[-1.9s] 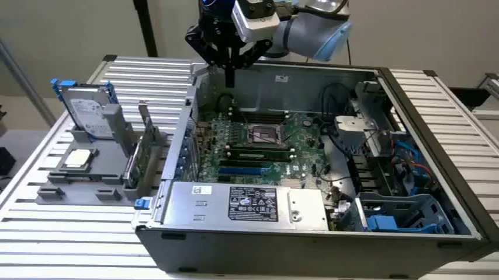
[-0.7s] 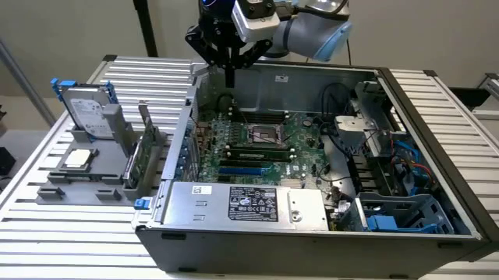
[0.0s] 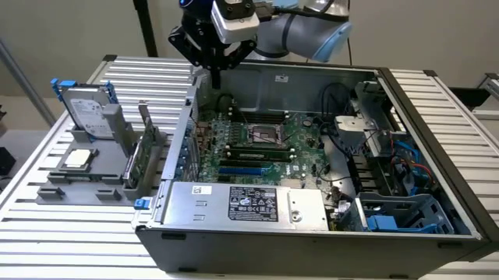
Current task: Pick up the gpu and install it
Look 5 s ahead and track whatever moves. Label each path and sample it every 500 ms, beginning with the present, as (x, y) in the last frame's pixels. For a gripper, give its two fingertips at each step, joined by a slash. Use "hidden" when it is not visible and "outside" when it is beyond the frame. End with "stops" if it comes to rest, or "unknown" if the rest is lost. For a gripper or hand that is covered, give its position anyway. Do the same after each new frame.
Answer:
gripper: (216, 87)/(216, 87) (203, 88)/(203, 88) (189, 90)/(189, 90) (174, 91)/(174, 91) (161, 92)/(161, 92) (147, 95)/(147, 95) (134, 98)/(134, 98) (126, 99)/(126, 99) (126, 100)/(126, 100) (126, 100)/(126, 100) (149, 95)/(97, 92)

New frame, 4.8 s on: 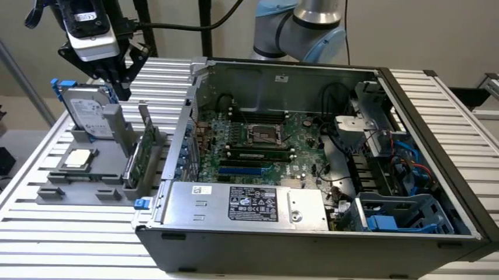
gripper: (126, 100)/(126, 100) (149, 95)/(97, 92) (149, 95)/(97, 92) (146, 99)/(95, 96) (142, 103)/(92, 100) (143, 107)/(94, 105) (144, 111)/(96, 109) (146, 115)/(98, 113) (147, 119)/(100, 117) (148, 123)/(102, 121) (150, 127)/(104, 124)

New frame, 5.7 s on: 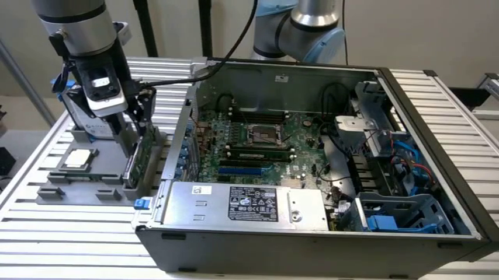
gripper: (151, 132)/(106, 130) (152, 135)/(107, 133) (153, 139)/(109, 137) (154, 142)/(110, 140) (155, 145)/(111, 143) (156, 148)/(113, 146) (157, 150)/(115, 148) (157, 150)/(115, 148) (157, 149)/(115, 148) (158, 149)/(116, 148) (139, 153)/(139, 153)

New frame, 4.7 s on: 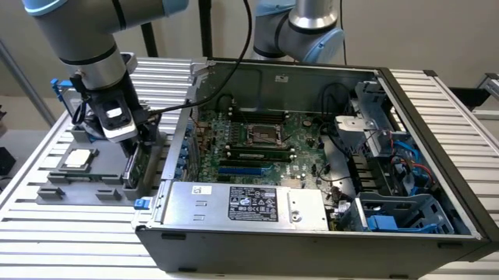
graphics card: (140, 153) (140, 153) (140, 153) (140, 153) (140, 153) (140, 153) (140, 152) (140, 152) (139, 151) (137, 149) (135, 142)
gripper: (139, 153)/(139, 153) (139, 152)/(139, 152) (139, 152)/(139, 152) (139, 152)/(139, 152) (139, 152)/(139, 152) (138, 152)/(138, 152) (138, 152)/(138, 152) (138, 152)/(138, 152) (138, 151)/(138, 151) (137, 148)/(137, 148) (135, 141)/(135, 141)

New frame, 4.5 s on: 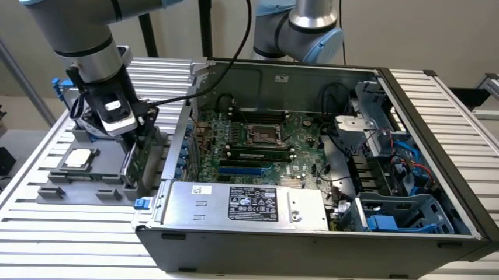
graphics card: (137, 149) (135, 142) (133, 136) (131, 129) (128, 123) (132, 115) (138, 107) (147, 99) (158, 91) (169, 88) (184, 90)
gripper: (137, 148)/(137, 148) (135, 141)/(135, 141) (131, 133)/(131, 133) (128, 125)/(128, 125) (126, 116)/(126, 116) (129, 107)/(129, 107) (137, 98)/(137, 98) (147, 88)/(147, 88) (157, 77)/(157, 77) (170, 74)/(170, 74) (184, 75)/(184, 75)

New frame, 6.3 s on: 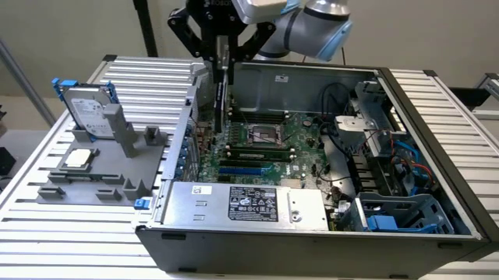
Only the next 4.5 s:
graphics card: (221, 95) (237, 99) (253, 104) (258, 106) (261, 108) (263, 109) stops
gripper: (224, 81)/(224, 81) (239, 85)/(239, 85) (254, 89)/(254, 89) (263, 93)/(263, 93) stops

